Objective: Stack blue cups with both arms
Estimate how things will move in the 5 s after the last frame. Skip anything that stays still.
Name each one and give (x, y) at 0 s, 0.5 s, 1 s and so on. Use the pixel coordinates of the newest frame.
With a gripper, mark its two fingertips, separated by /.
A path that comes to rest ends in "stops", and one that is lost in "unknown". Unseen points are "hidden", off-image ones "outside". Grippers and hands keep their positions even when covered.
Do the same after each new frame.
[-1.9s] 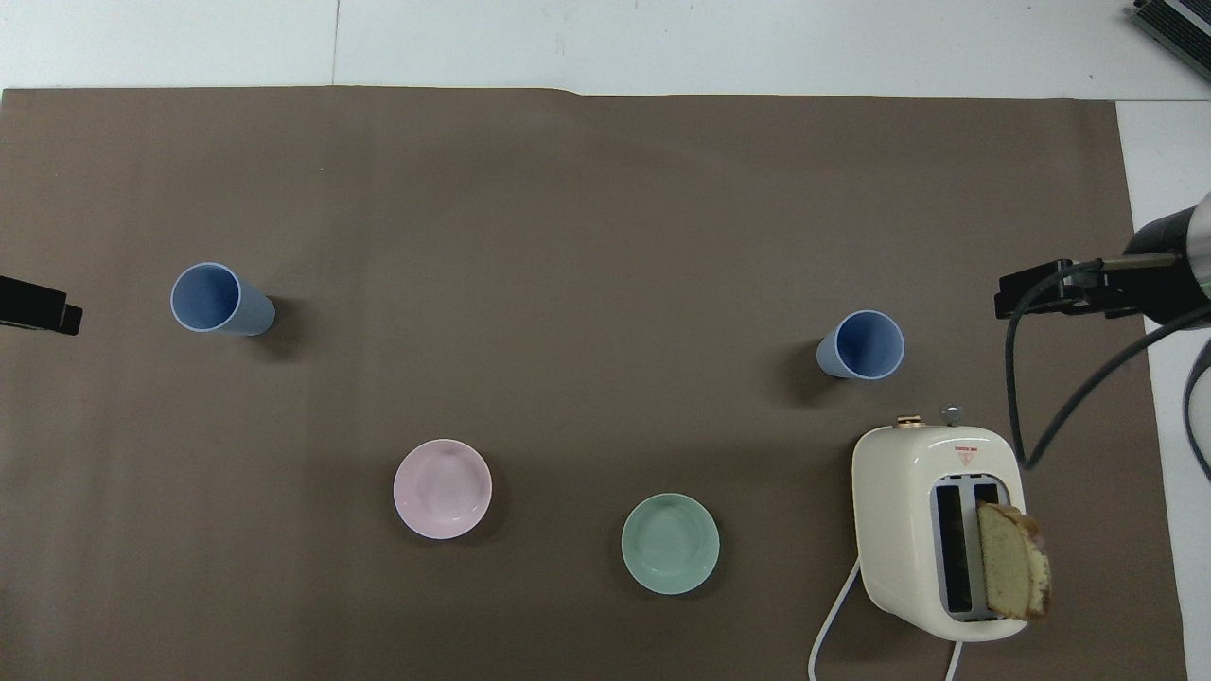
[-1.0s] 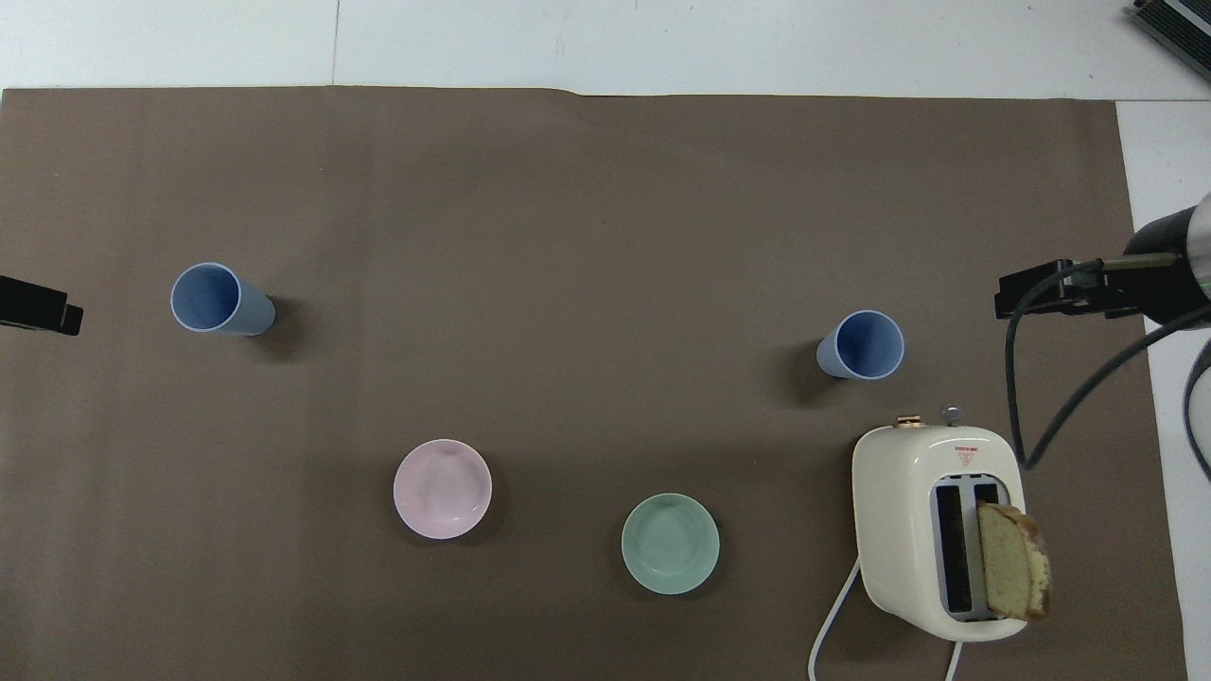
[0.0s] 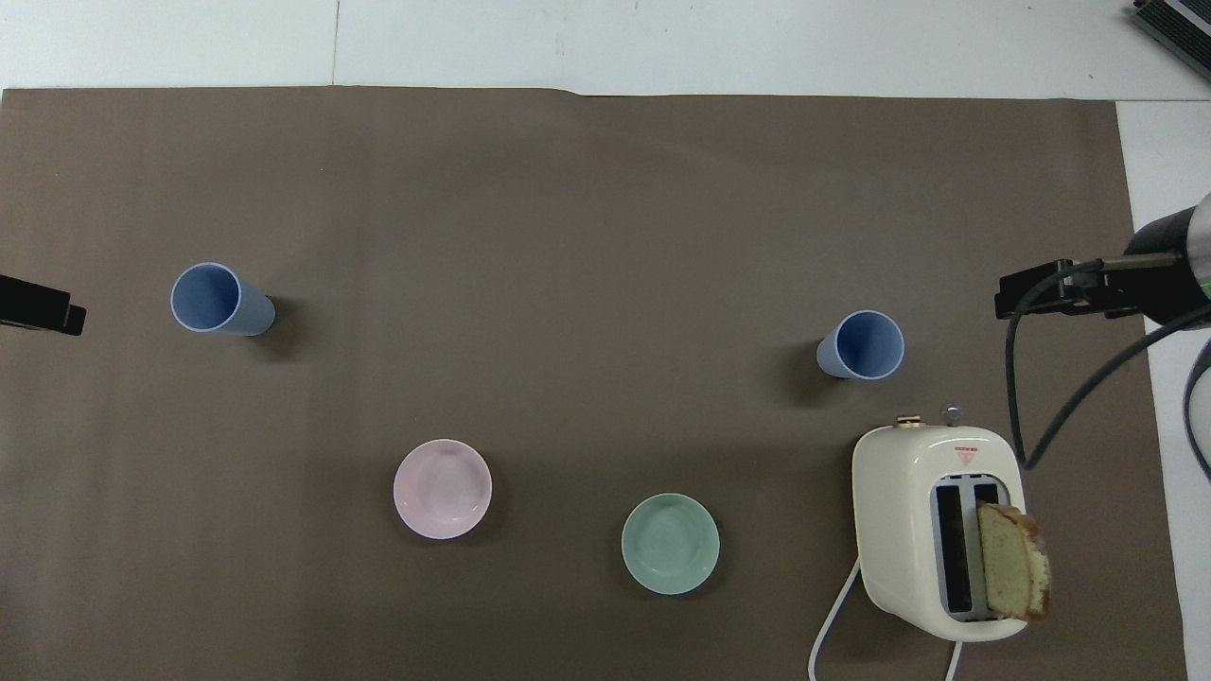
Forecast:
blue cup: (219, 301) (219, 301) (219, 301) (219, 301) (219, 301) (219, 301) (219, 301) (219, 301) (219, 301) (212, 290) (297, 275)
robot's left gripper: (69, 319)/outside (68, 308)/outside (81, 296)/outside (100, 302)/(1, 288) (134, 319)/(46, 307) (157, 323)/(78, 316) (198, 298)/(130, 296) (200, 295)/(151, 295) (202, 299)/(168, 299) (180, 292)/(178, 292) (257, 265)/(254, 265)

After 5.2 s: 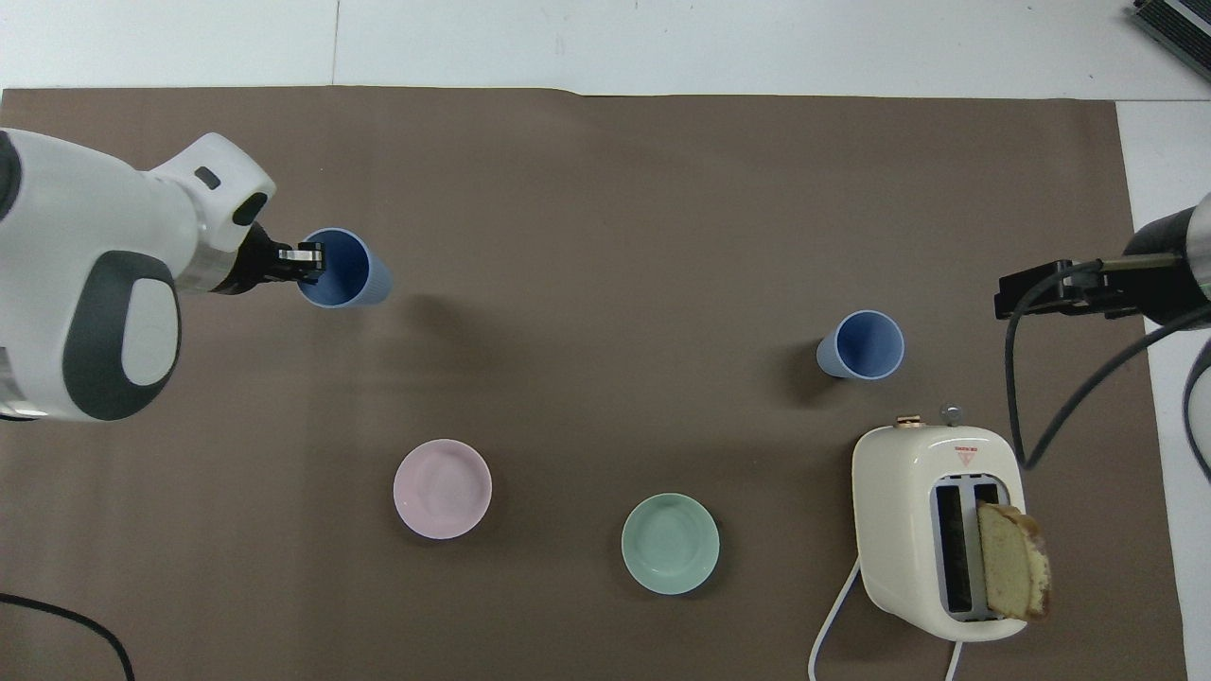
blue cup: (342, 269) (493, 296) (547, 335) stops
blue cup: (863, 346) (863, 346) (863, 346) (863, 346) (863, 346) (863, 346) (863, 346) (860, 340) (835, 311) (754, 282) (613, 269)
robot's left gripper: (329, 274)/(326, 275) (470, 298)/(467, 299) (517, 334)/(512, 335) (526, 319)/(471, 325) (403, 296)/(324, 296) (234, 284)/(141, 283) (114, 281)/(10, 277) (87, 275)/outside (86, 309)/outside (84, 299)/outside (89, 300)/outside
robot's right gripper: (1104, 306)/(1003, 307) (1104, 306)/(1003, 307) (1105, 306)/(1003, 307) (1110, 309)/(1009, 309) (1056, 302)/(966, 300) (966, 304)/(891, 305) (928, 332)/(860, 332) (891, 337)/(871, 338) (873, 309)/(870, 309) (787, 276)/(783, 276) (650, 265)/(646, 265)

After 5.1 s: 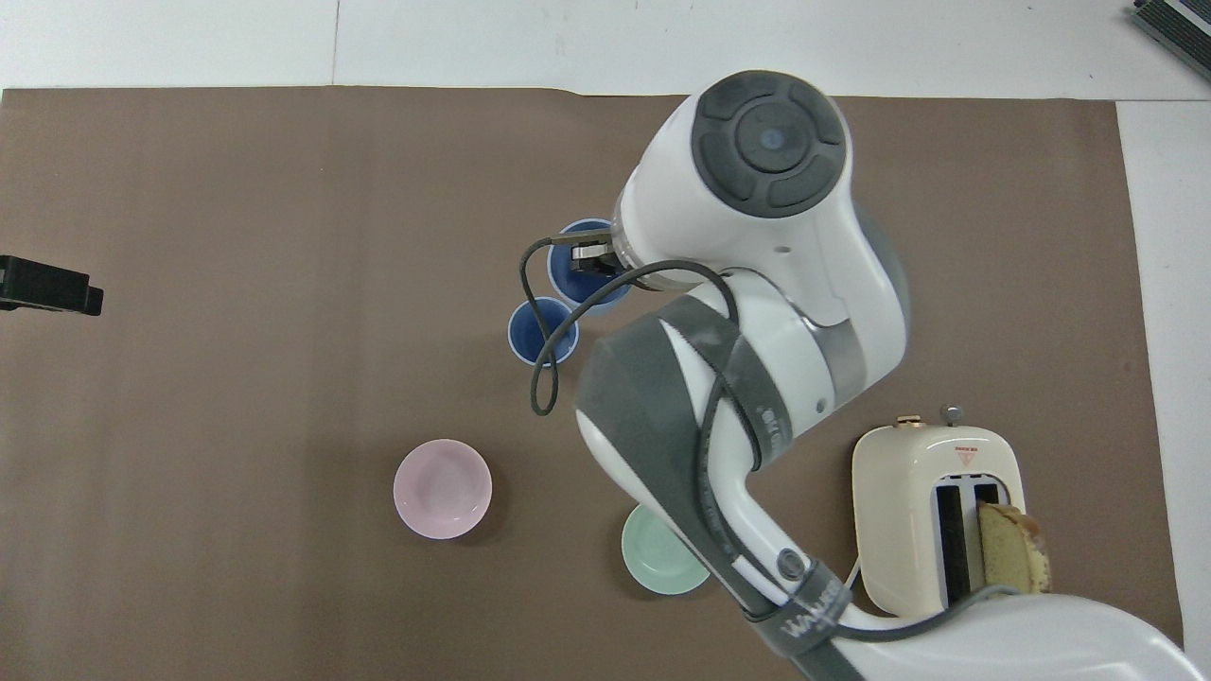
blue cup: (590, 267) (551, 286) (541, 291) (530, 306) (533, 320) (542, 326) stops
robot's right gripper: (632, 270)/(629, 270) (578, 293)/(574, 293) (572, 295)/(568, 295) (570, 306)/(567, 307) (571, 308)/(568, 309) (587, 299)/(551, 301) (684, 286)/(597, 286) (964, 243)/(855, 249) (1127, 256)/(1016, 257) (1074, 275)/(967, 282) (1081, 278)/(975, 283)

